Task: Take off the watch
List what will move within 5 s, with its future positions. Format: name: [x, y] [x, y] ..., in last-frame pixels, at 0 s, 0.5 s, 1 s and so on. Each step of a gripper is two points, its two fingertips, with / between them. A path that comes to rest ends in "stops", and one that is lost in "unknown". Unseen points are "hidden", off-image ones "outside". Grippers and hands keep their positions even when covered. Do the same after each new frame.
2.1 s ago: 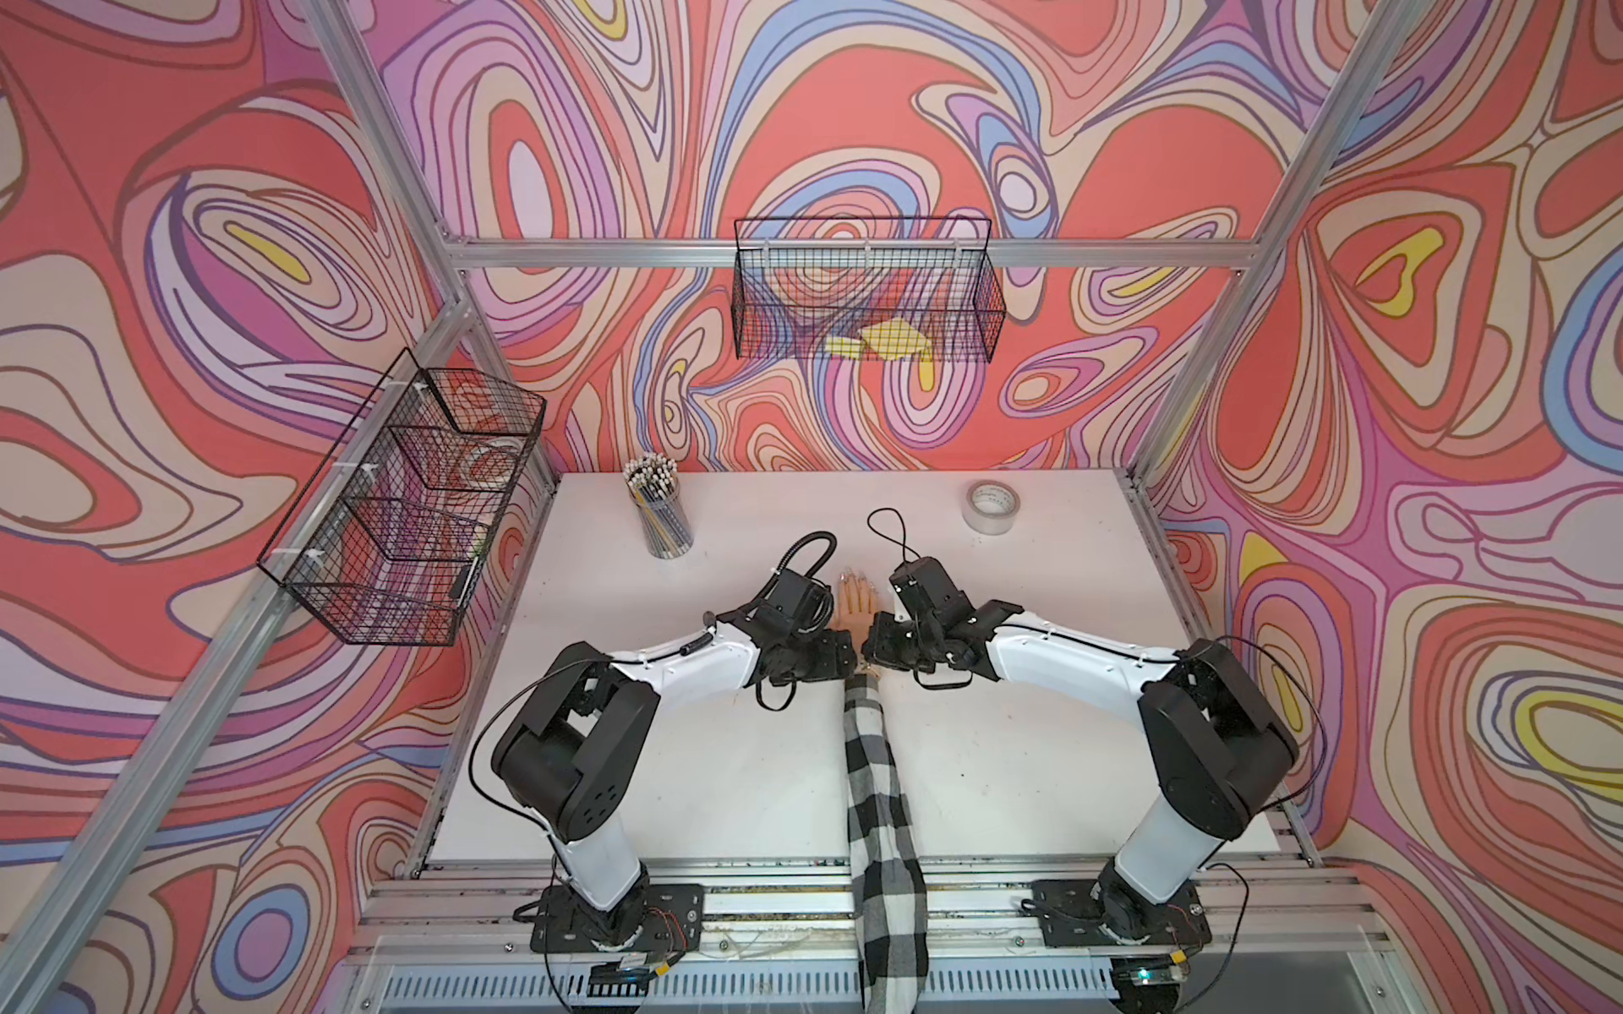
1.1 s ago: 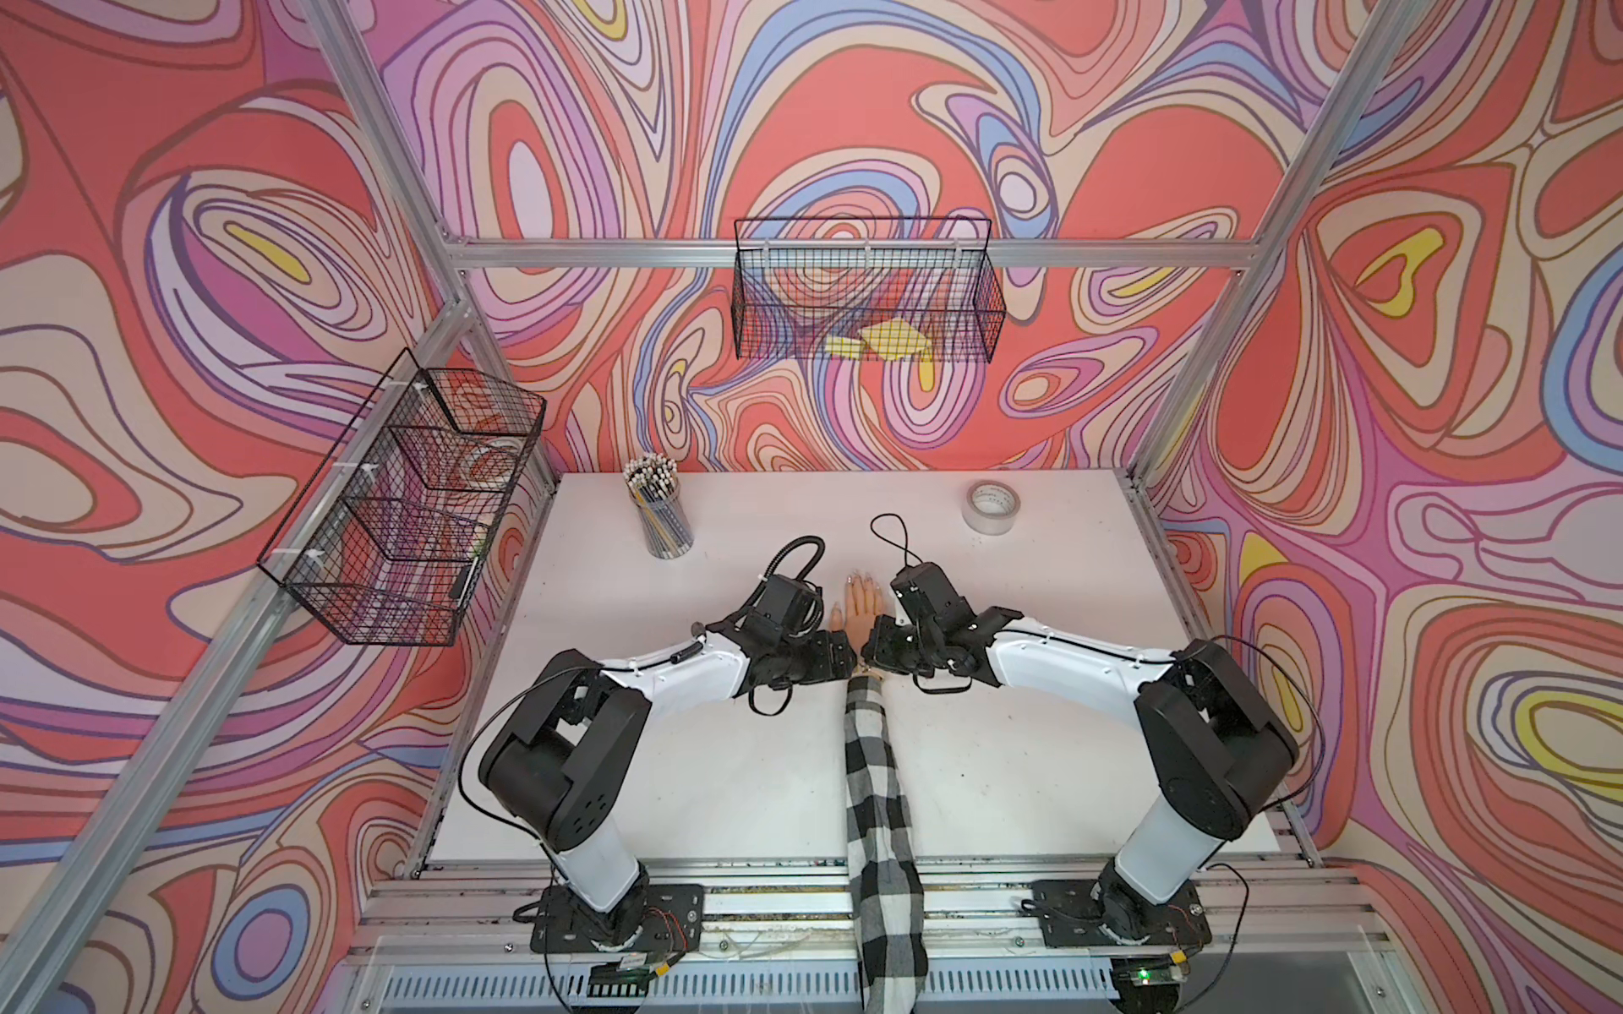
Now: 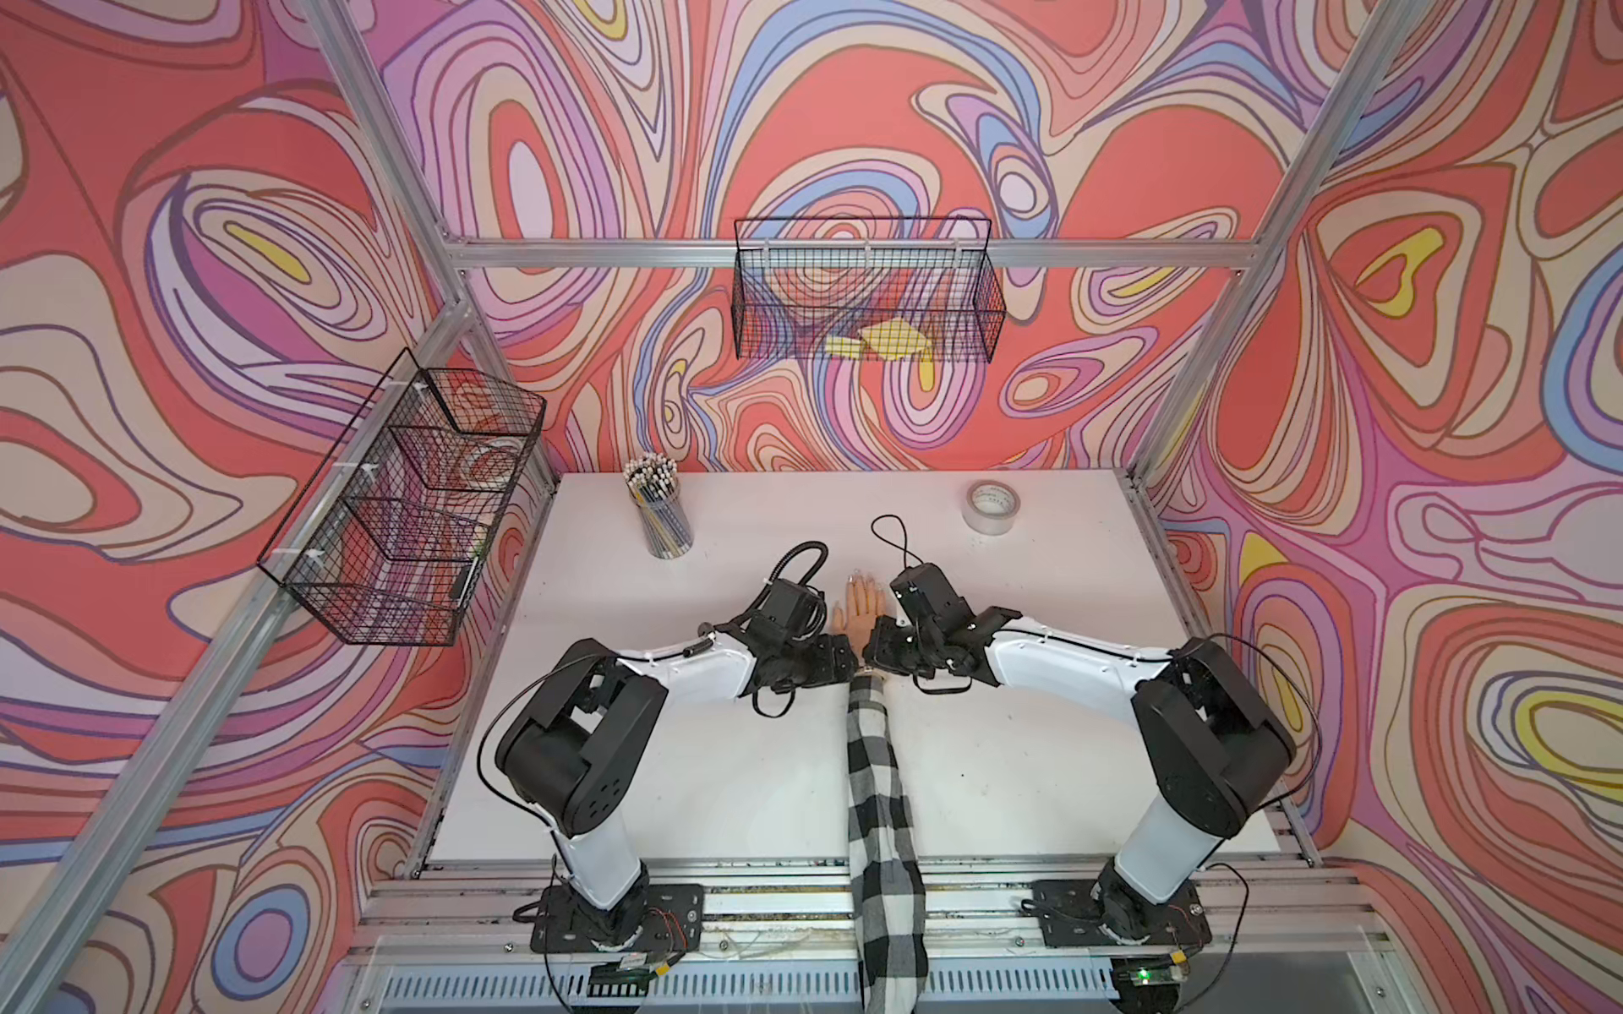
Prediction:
robot's left gripper: [813, 675]/[858, 666] [810, 674]/[855, 665] [809, 667]/[855, 658] [792, 648]/[839, 638] [784, 658]/[831, 647] [779, 660]/[825, 648] [771, 663]/[818, 650] [768, 675]/[815, 662] [779, 681]/[824, 666] [786, 678]/[829, 662] [794, 680]/[837, 665]
robot's right gripper: [866, 653]/[866, 653] [866, 648]/[876, 651] [881, 631]/[911, 643] [864, 658]/[885, 671] [856, 660]/[870, 669] [843, 650]/[854, 659] [863, 653]/[877, 661] [860, 662]/[873, 670] [848, 655]/[859, 662] [857, 647]/[868, 653] [866, 657]/[878, 664]

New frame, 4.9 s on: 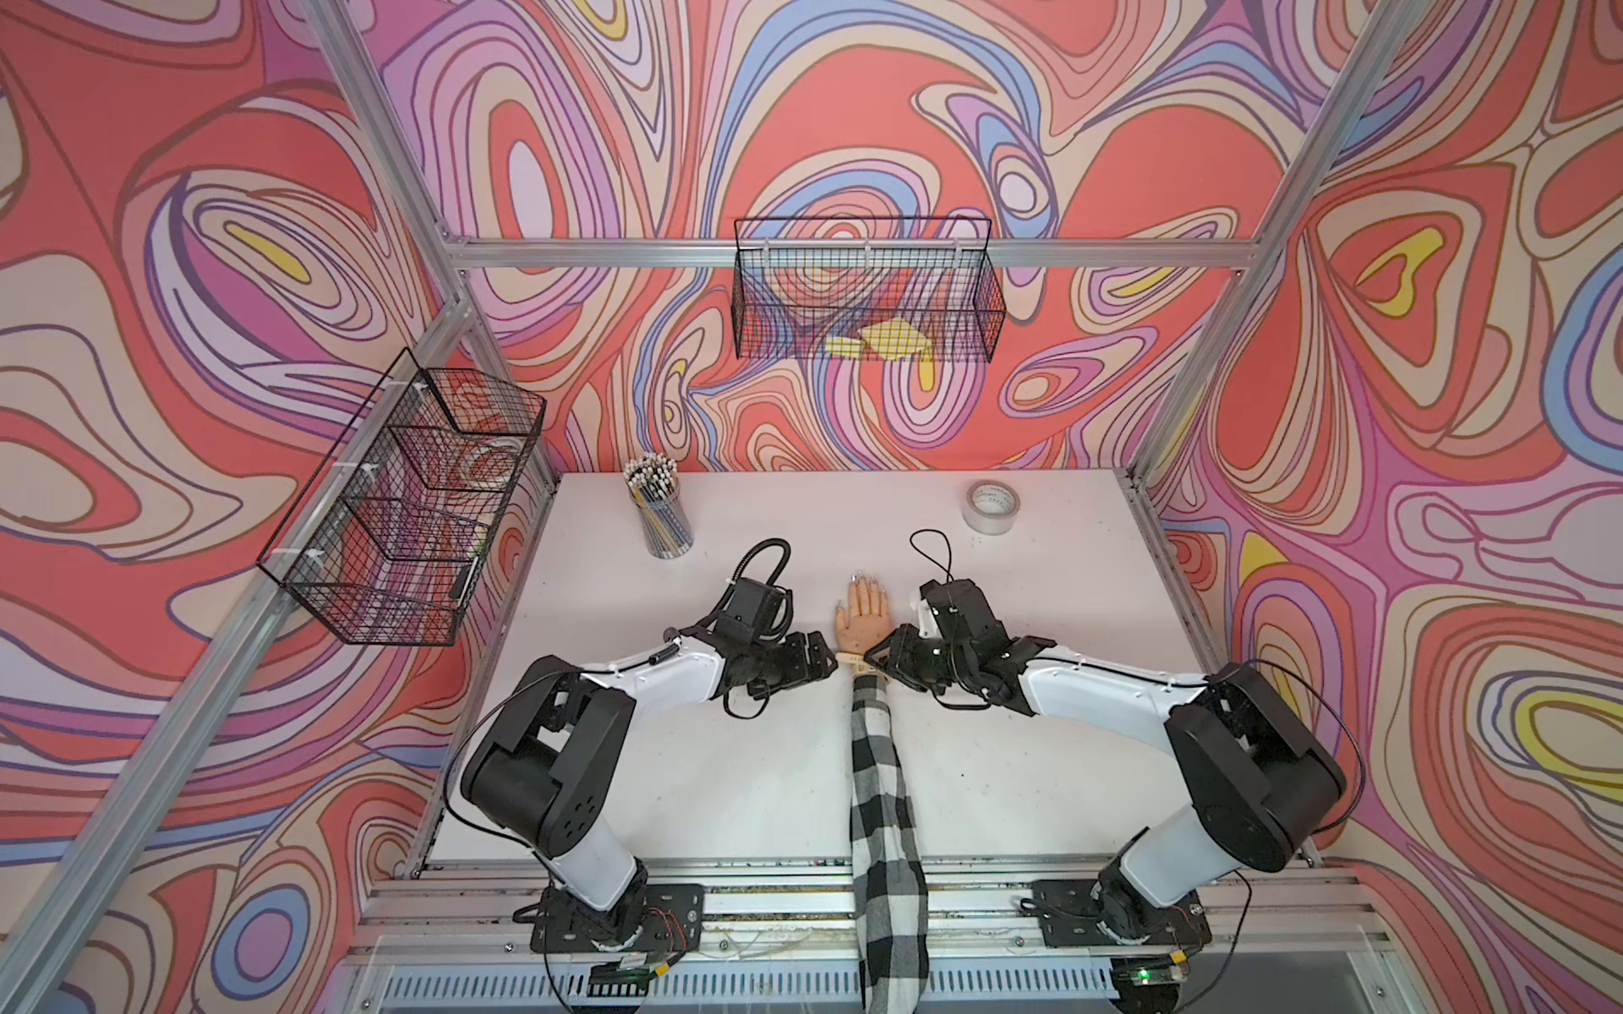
robot's right gripper: [866, 657]/[878, 664] [876, 660]/[887, 667] [866, 659]/[877, 666] [851, 656]/[860, 663] [830, 650]/[839, 656] [875, 643]/[889, 646] [871, 671]/[891, 669] [863, 668]/[880, 665] [867, 665]/[869, 664] [868, 664]/[868, 664] [881, 662]/[882, 662]

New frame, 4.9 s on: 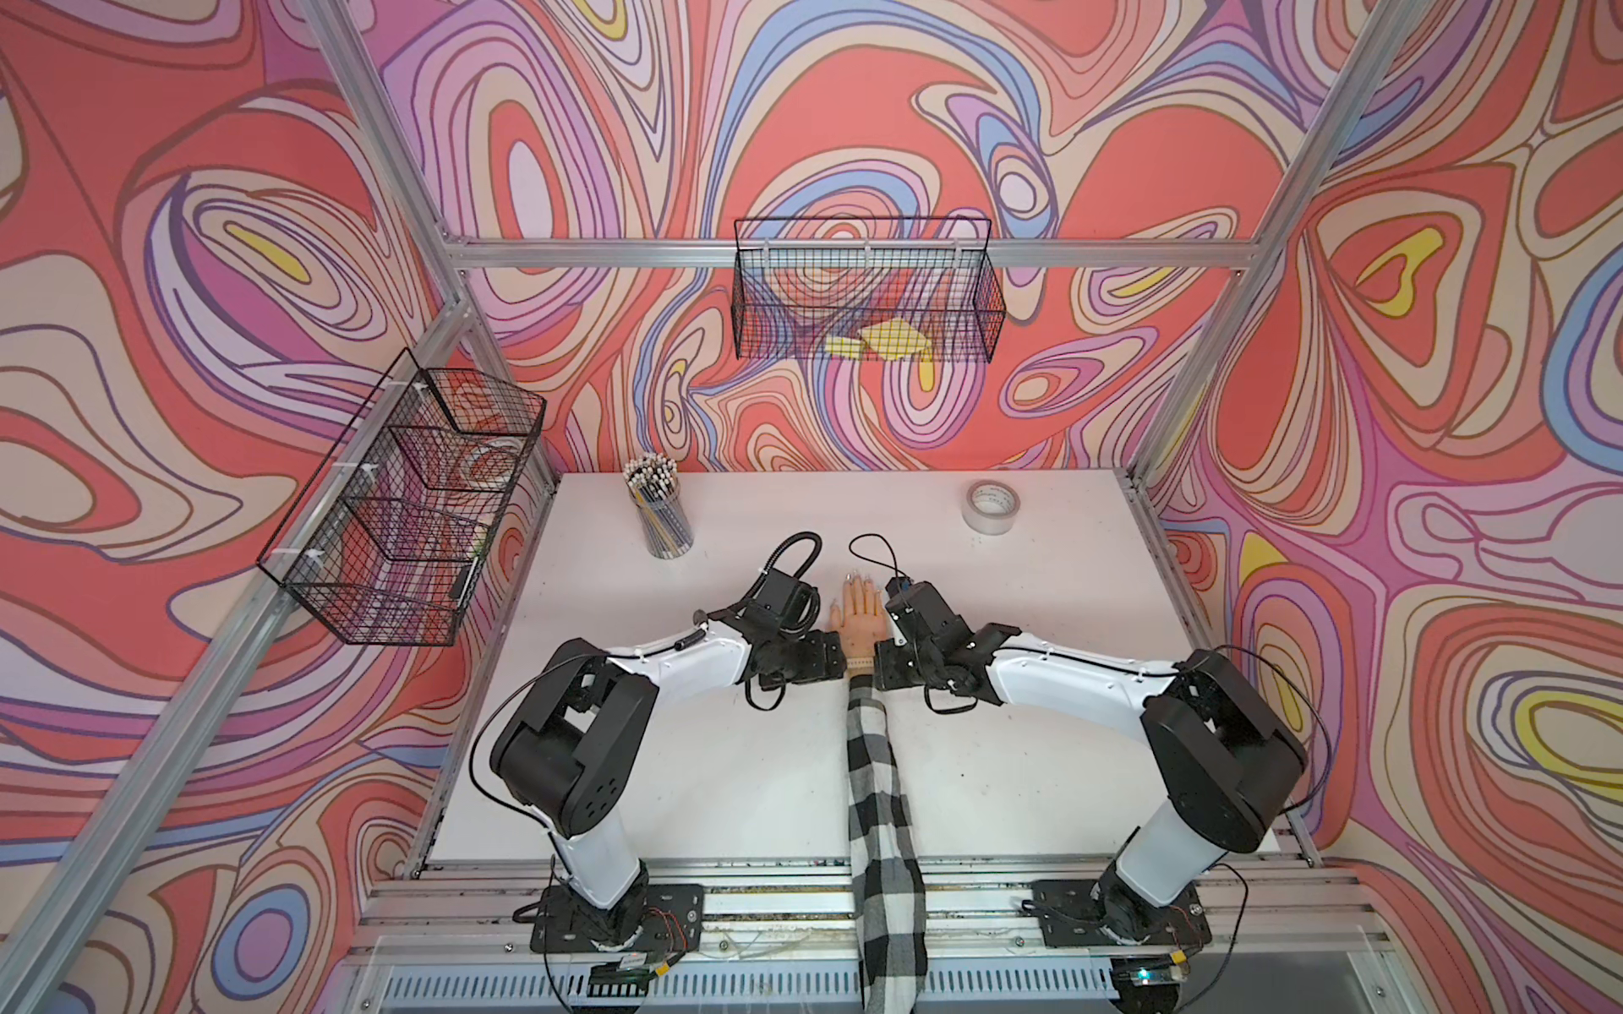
beige-strap wristwatch: [860, 667] [852, 667] [849, 669] [852, 669] [874, 675] [949, 669] [1021, 705] [1043, 705] [976, 677] [958, 644] [966, 633]
robot's left gripper: [798, 674]/[846, 665] [781, 660]/[828, 648] [749, 647]/[794, 629] [752, 655]/[798, 637] [765, 655]/[809, 637] [792, 659]/[839, 644] stops
robot's right gripper: [879, 663]/[880, 662] [865, 662]/[894, 659] [828, 659]/[867, 648] [877, 650]/[877, 650] [887, 633]/[888, 633] [954, 614]/[955, 615] [1063, 647]/[1064, 648] [1096, 667]/[1098, 668] [969, 607]/[969, 608] [909, 555]/[947, 573] [938, 556]/[979, 574]

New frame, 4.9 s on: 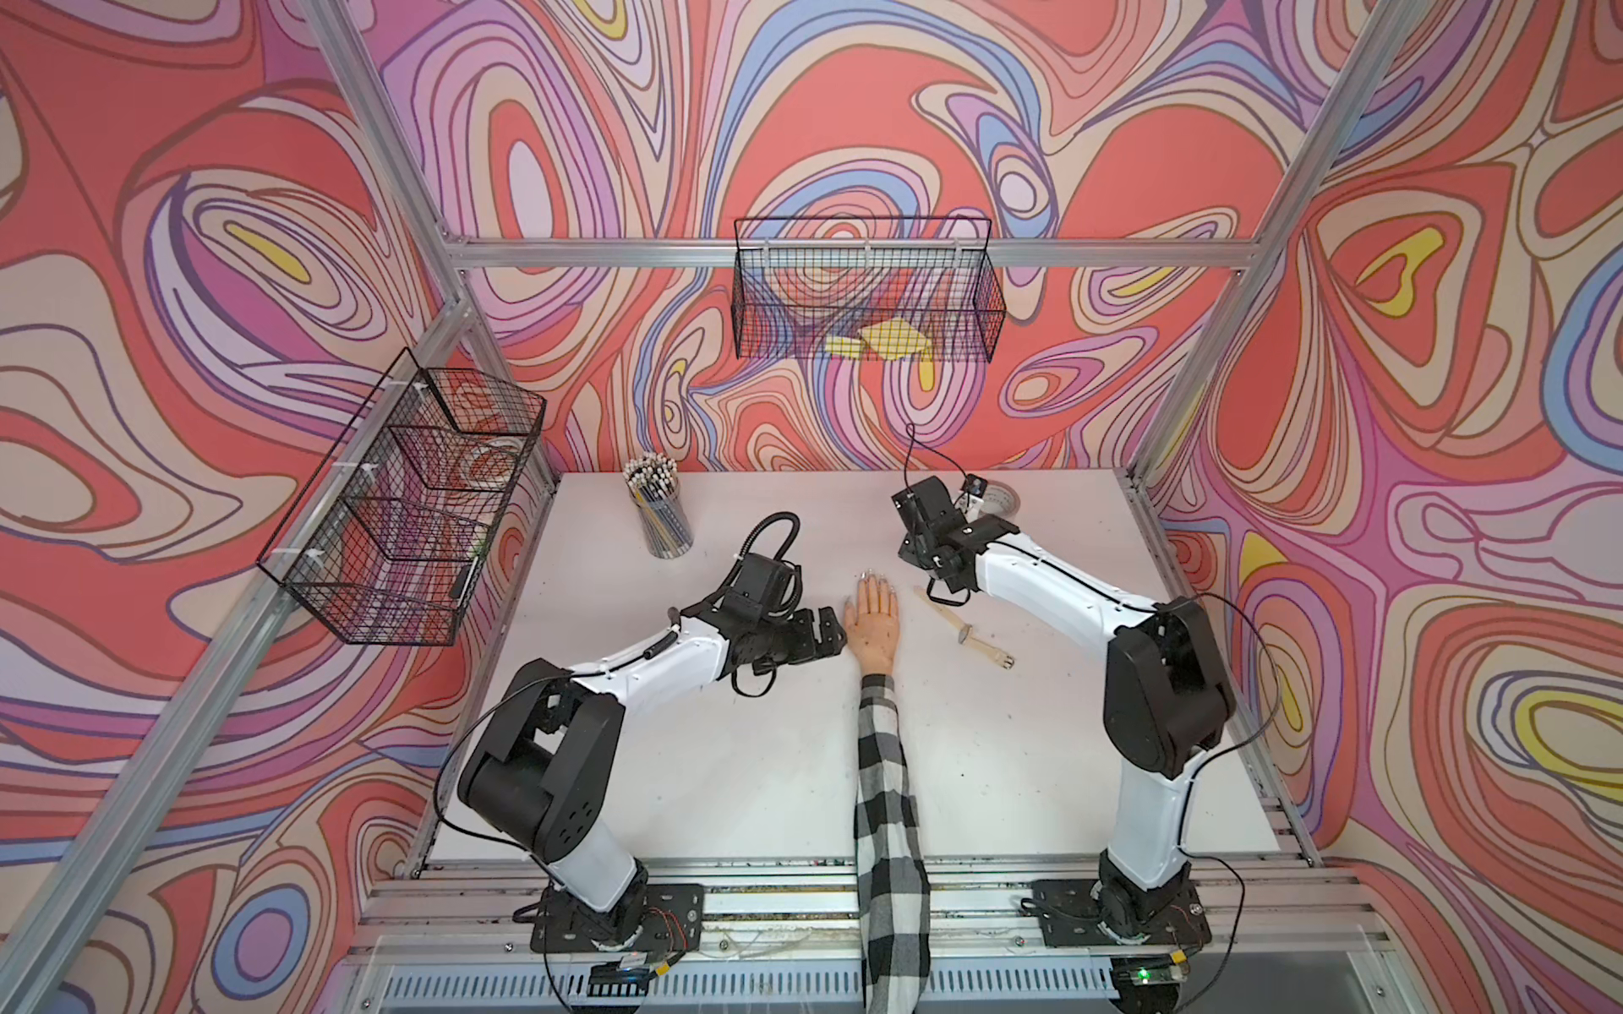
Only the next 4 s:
robot's left gripper: [794, 654]/[846, 639] [793, 655]/[845, 640] [793, 655]/[845, 641] [792, 655]/[845, 641] [741, 600]/[801, 594] [624, 574]/[692, 567] [607, 636]/[670, 629] [620, 614]/[682, 611] [623, 612]/[683, 609]
robot's right gripper: [921, 540]/[961, 558] [953, 592]/[995, 609] [972, 627]/[1013, 642] [995, 635]/[1038, 653] [985, 575]/[1041, 601] [1037, 564]/[1097, 587] [1049, 605]/[1110, 621] [1038, 579]/[1097, 590] [1032, 581]/[1090, 589]

